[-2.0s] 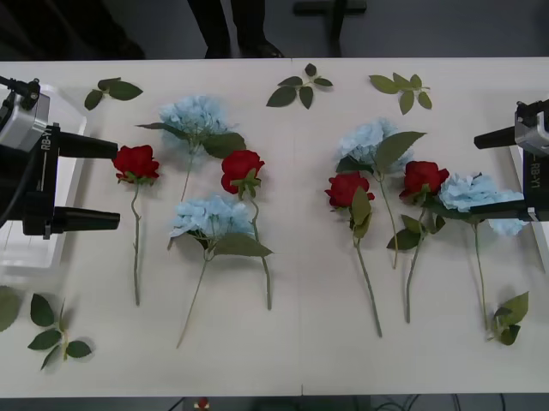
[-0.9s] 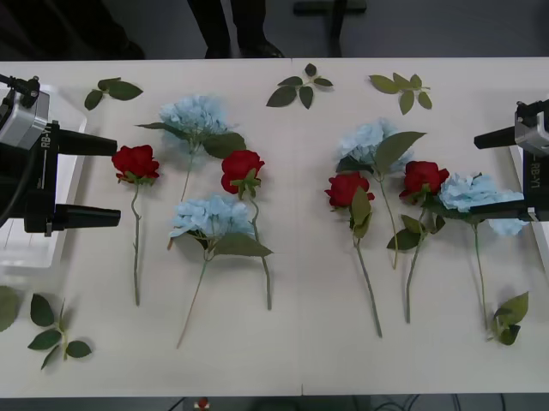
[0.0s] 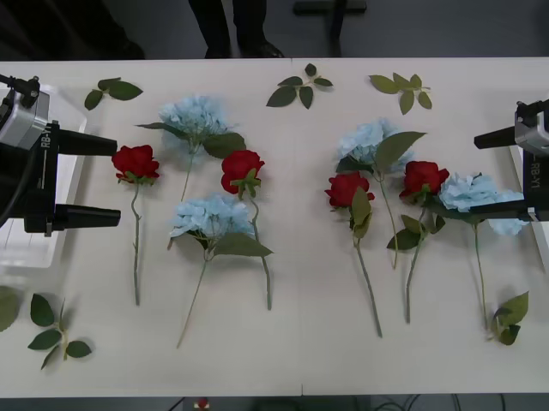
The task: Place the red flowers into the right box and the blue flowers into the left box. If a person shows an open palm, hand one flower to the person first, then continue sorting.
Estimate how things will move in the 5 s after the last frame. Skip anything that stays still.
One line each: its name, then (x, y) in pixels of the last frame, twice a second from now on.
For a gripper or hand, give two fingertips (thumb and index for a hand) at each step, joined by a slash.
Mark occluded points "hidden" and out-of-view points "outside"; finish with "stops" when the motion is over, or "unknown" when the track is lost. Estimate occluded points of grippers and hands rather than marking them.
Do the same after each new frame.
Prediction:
red rose: (136, 210) (136, 210) (136, 210) (136, 210) (136, 210) (136, 210) (136, 210) (148, 210) (122, 188) (135, 94) (238, 90)
left gripper: (116, 148)/(120, 218) (116, 148)/(120, 218) (116, 148)/(120, 218) (106, 152)/(106, 189) (97, 157)/(91, 160) (126, 197)/(112, 200) (171, 196)/(130, 201) (156, 201)/(148, 203) (128, 174)/(120, 176) (152, 94)/(148, 99) (256, 90)/(256, 96)
right gripper: (475, 142)/(470, 212) (475, 142)/(470, 212) (475, 142)/(470, 212) (492, 184)/(486, 221) (508, 226)/(501, 230) (482, 248)/(468, 252) (476, 255)/(454, 259) (474, 255)/(441, 259) (475, 253)/(446, 257) (471, 250)/(462, 252) (474, 251)/(443, 254)

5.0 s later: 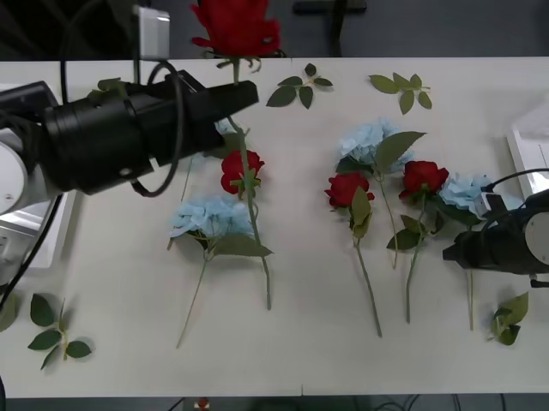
red rose: (238, 90) (303, 94) (311, 86) (323, 92) (329, 94) (329, 94) (334, 94) (359, 92) hidden hidden hidden
left gripper: (256, 90)/(256, 96) (322, 91)/(323, 96) (329, 76)/(330, 81) (342, 87)/(343, 92) (348, 91)/(349, 96) (350, 91)/(351, 97) (337, 102)/(337, 108) (269, 154)/(264, 158) (178, 151)/(161, 155) (170, 157)/(142, 160) (217, 170)/(178, 169)
right gripper: (474, 251)/(443, 254) (481, 231)/(467, 235) (443, 181)/(427, 208) (379, 171)/(363, 201) (350, 171)/(338, 196) (345, 176)/(338, 191) (345, 178)/(342, 184) (362, 165)/(359, 170) outside outside outside

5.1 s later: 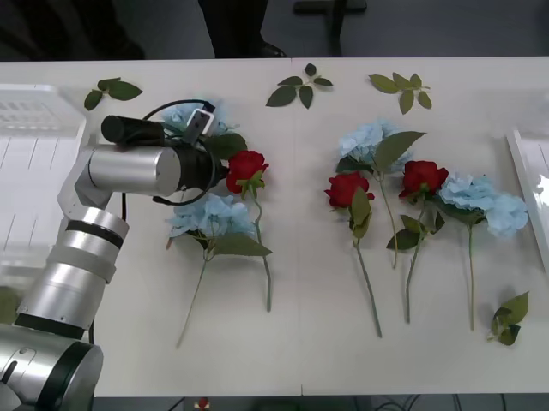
blue hydrangea: (194, 156) (178, 141) (161, 127) hidden hidden hidden (10, 158) (10, 158) (10, 158) hidden hidden
blue hydrangea: (477, 233) (477, 233) (477, 233) (477, 233) (476, 233) (475, 234) (474, 235) (472, 235) (482, 215) (454, 167) (369, 115)
left gripper: (226, 172)/(185, 171) (193, 159)/(169, 159) (160, 146)/(152, 146) outside outside outside outside outside (87, 135)/(71, 139) (159, 149)/(149, 153) (181, 146)/(183, 166)
right gripper: outside outside (547, 201)/(540, 205) (497, 224)/(479, 229) (476, 239)/(451, 243) (475, 247)/(447, 252) (474, 255)/(443, 260) (471, 255)/(454, 258) (481, 238)/(474, 240) (453, 199)/(448, 202) (362, 158)/(360, 163)

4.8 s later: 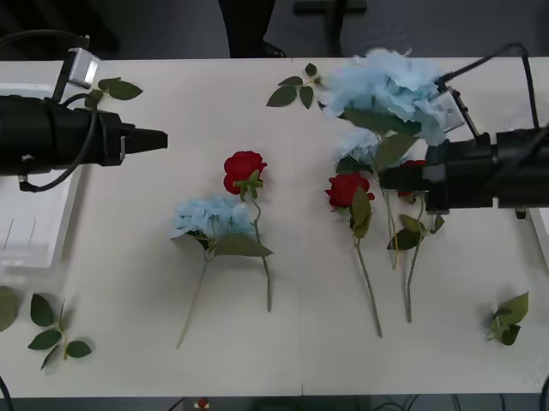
blue hydrangea: (386, 137) (343, 81) (365, 47) (354, 34) (343, 21) (334, 21) hidden hidden hidden hidden hidden
left gripper: (167, 139)/(164, 143) (201, 157)/(211, 200) (197, 156)/(208, 197) (197, 156)/(208, 197) (197, 156)/(208, 197) (197, 156)/(208, 197) (197, 156)/(208, 197) (198, 181)/(204, 214) (199, 223)/(195, 241) (200, 265)/(187, 269) (201, 264)/(179, 265)
right gripper: (383, 176)/(380, 180) (331, 133)/(329, 139) (339, 91)/(337, 98) (330, 66)/(327, 72) (321, 41)/(317, 47) (336, 19)/(309, 60) (343, 10)/(305, 66) (372, 52)/(338, 97) (418, 122)/(394, 146) (463, 192)/(449, 196) (439, 212)/(418, 216)
human hand: outside (233, 116)/(267, 146) (236, 129)/(269, 157) (283, 99)/(305, 127) (329, 69)/(341, 97) (323, 69)/(336, 102) (303, 38)/(312, 66) outside outside outside outside

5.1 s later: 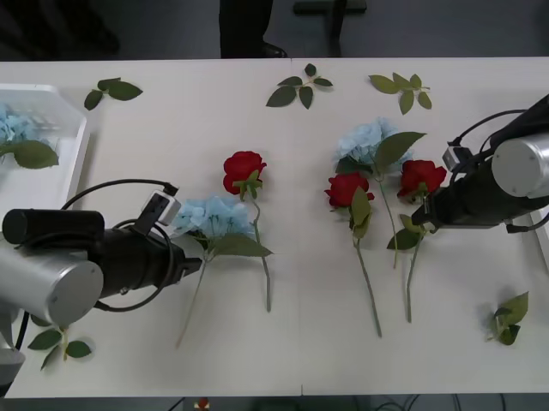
blue hydrangea: (214, 252) (214, 252) (214, 252) (200, 239) (176, 215) (108, 141) hidden hidden hidden (15, 190) (14, 188)
red rose with leaves: (418, 226) (419, 226) (420, 226) (455, 210) (513, 183) hidden hidden hidden hidden hidden hidden
red rose: (251, 213) (251, 213) (251, 213) (258, 213) (270, 214) (275, 214) stops
left gripper: (202, 264)/(178, 264) (209, 279)/(180, 275) (217, 295)/(182, 286) (201, 282)/(171, 275) (168, 251)/(153, 249) (101, 178)/(94, 179) outside outside outside outside outside
right gripper: (434, 216)/(412, 220) (430, 218)/(413, 221) (427, 220)/(415, 222) outside outside outside outside outside outside (474, 172)/(458, 175) (420, 199)/(395, 202)

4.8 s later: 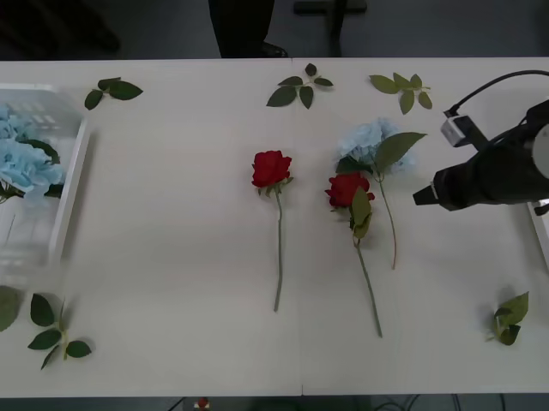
blue hydrangea: (381, 176) (381, 176) (381, 176) (380, 175) (391, 160) (405, 87) (358, 9) (344, 7) (342, 7) hidden hidden
left gripper: outside (113, 92)/(93, 99) (238, 157)/(213, 161) (274, 190)/(245, 192) (296, 210)/(264, 211) stops
right gripper: (436, 195)/(414, 199) (395, 205)/(366, 206) (393, 210)/(362, 213) (392, 205)/(375, 207) (403, 189)/(394, 190) (411, 116)/(403, 118) (354, 32)/(346, 35) (339, 22)/(331, 27) (356, 11)/(317, 34) (363, 9)/(307, 40) (379, 86)/(336, 114)
human hand: outside outside outside outside (279, 128)/(305, 161) (270, 133)/(296, 164) (275, 124)/(297, 154) (327, 73)/(341, 106) (334, 71)/(350, 101) (319, 17)/(314, 31) outside

